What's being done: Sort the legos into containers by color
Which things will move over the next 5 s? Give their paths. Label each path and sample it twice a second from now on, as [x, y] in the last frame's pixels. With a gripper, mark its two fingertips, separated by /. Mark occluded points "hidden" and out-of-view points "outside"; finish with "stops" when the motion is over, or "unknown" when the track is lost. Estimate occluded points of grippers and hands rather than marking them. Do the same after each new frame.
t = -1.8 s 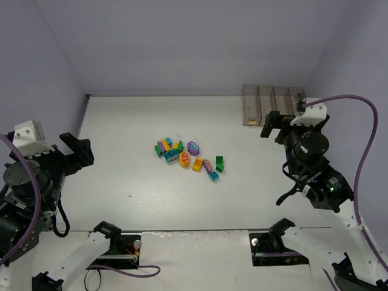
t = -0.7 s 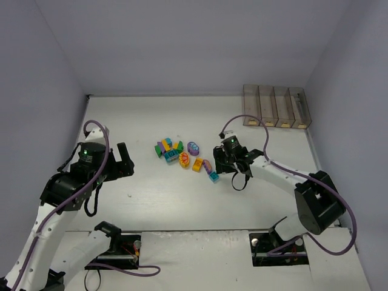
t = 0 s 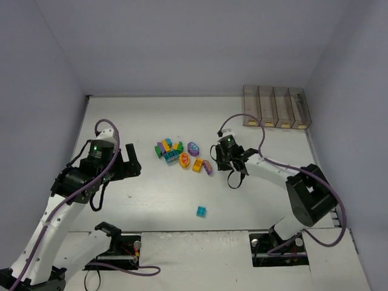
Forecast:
robot's left gripper: [120, 170]/[141, 166] [130, 171]/[150, 169] [137, 165]/[156, 163] [142, 165]/[161, 163] [140, 162]/[159, 159] [131, 165]/[151, 162] [125, 172]/[145, 169] [125, 174]/[145, 170] [131, 171]/[150, 166] [137, 166]/[156, 161] [140, 166]/[159, 162]
robot's right gripper: [219, 165]/[222, 165] [286, 115]/[289, 116] [296, 112]/[299, 114] [295, 104]/[303, 107] [268, 102]/[279, 104] [218, 145]/[230, 144] [213, 158]/[223, 158] [228, 151]/[233, 152] [297, 102]/[302, 104] [296, 107]/[301, 109] [292, 106]/[301, 109]

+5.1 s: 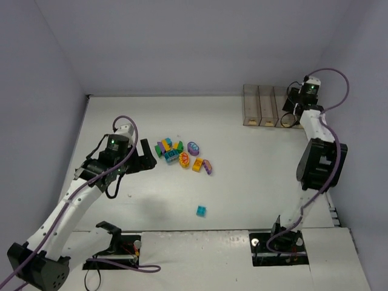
small teal brick: [201, 211] [201, 211] [201, 211] hidden hidden hidden hidden [286, 110] [282, 114] [280, 117] [280, 118]
robot's left gripper: [137, 166]/[156, 162] [128, 171]/[148, 167] [129, 173]/[149, 169] [130, 174]/[150, 170] [130, 173]/[150, 170] [132, 173]/[151, 170] [132, 169]/[151, 165] [136, 166]/[156, 162] [136, 165]/[155, 161] [134, 165]/[153, 161] [133, 167]/[152, 163]
robot's right gripper: [286, 107]/[295, 110] [221, 151]/[230, 149] [201, 210]/[210, 205] [195, 216]/[203, 210] [194, 207]/[200, 203] [261, 110]/[269, 113] [283, 108]/[290, 110] [283, 102]/[289, 104] [277, 107]/[287, 110] [258, 107]/[272, 108] [209, 160]/[220, 157]

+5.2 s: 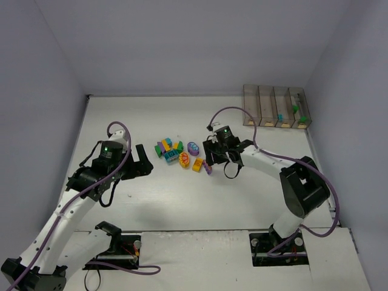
curved purple brick with orange print: [207, 167] [207, 167] [220, 156] hidden [268, 115] stops
purple oval brick with blue print: [193, 149] [193, 149] [193, 149] [193, 149] [193, 149] [193, 149] [193, 149] hidden hidden hidden [267, 105]
robot's left gripper: [134, 170]/[153, 166] [135, 171]/[154, 167] [136, 171]/[156, 167] [138, 169]/[157, 165] [138, 164]/[158, 160] [140, 164]/[159, 160] [137, 165]/[156, 161] [134, 170]/[154, 167] [135, 171]/[155, 167] [137, 170]/[156, 166] [138, 167]/[158, 163]
robot's right gripper: [206, 162]/[215, 159] [202, 165]/[210, 163] [216, 153]/[219, 152] [261, 99]/[264, 99] [264, 104]/[274, 104] [234, 110]/[246, 109] [189, 147]/[199, 142] [190, 153]/[195, 150] [243, 116]/[248, 115] [267, 105]/[273, 105] [258, 103]/[270, 103]

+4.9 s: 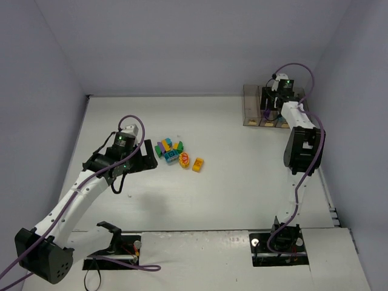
yellow oval brick with orange print: [184, 159] [184, 159] [184, 159] [184, 159] hidden hidden hidden [252, 113] stops
robot's left gripper: [138, 167]/[157, 163] [136, 165]/[156, 161] [130, 170]/[150, 166] [129, 172]/[149, 167] [130, 172]/[149, 167] [132, 172]/[151, 168] [134, 171]/[153, 166] [135, 171]/[154, 165] [136, 170]/[155, 165] [136, 170]/[155, 166] [134, 175]/[153, 170]
robot's right gripper: [261, 105]/[273, 105] [208, 116]/[220, 112] [175, 157]/[186, 149] [177, 166]/[187, 160] [181, 163]/[187, 160] [211, 129]/[217, 128] [251, 104]/[257, 104] [246, 107]/[257, 107] [224, 119]/[239, 118] [188, 162]/[204, 162] [197, 163]/[202, 164]

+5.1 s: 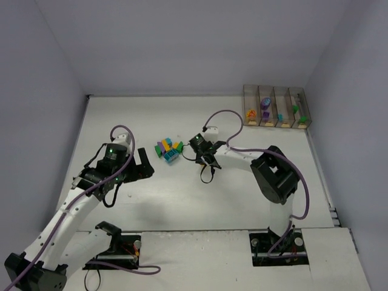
plain yellow brick: [202, 162] hidden hidden [250, 107] [250, 107] [250, 107] [250, 107] [250, 107] hidden [250, 107] [250, 107]
robot's left gripper: [135, 174]/[154, 170] [138, 173]/[157, 168] [139, 169]/[158, 165] [138, 168]/[157, 163] [132, 170]/[151, 165] [126, 176]/[146, 171] [125, 178]/[145, 173] [124, 178]/[144, 173] [129, 176]/[148, 171] [130, 176]/[149, 171] [134, 175]/[153, 169]
robot's right gripper: [201, 160]/[206, 161] [246, 100]/[251, 101] [243, 106]/[254, 106] [221, 106]/[234, 104] [167, 156]/[181, 148] [161, 163]/[174, 154] [162, 161]/[173, 153] [165, 162]/[175, 155] [244, 107]/[256, 108] [284, 103]/[294, 107] [278, 105]/[289, 110]

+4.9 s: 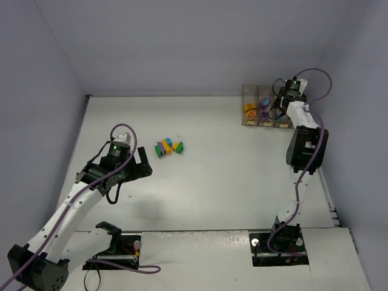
robot's left gripper: [133, 175]/[152, 170] [134, 174]/[154, 168] [135, 172]/[154, 166] [133, 172]/[152, 167] [130, 175]/[149, 170] [130, 175]/[149, 170] [130, 175]/[149, 170] [132, 170]/[151, 166] [156, 152]/[171, 149] [166, 143]/[178, 142] [173, 139]/[182, 137]
robot's right gripper: [279, 107]/[289, 111] [277, 104]/[291, 109] [230, 101]/[241, 101] [185, 141]/[195, 134] [176, 153]/[184, 142] [175, 152]/[182, 144] [177, 150]/[181, 144] [182, 155]/[186, 149] [178, 150]/[183, 143] [179, 147]/[184, 139] [181, 149]/[186, 141]

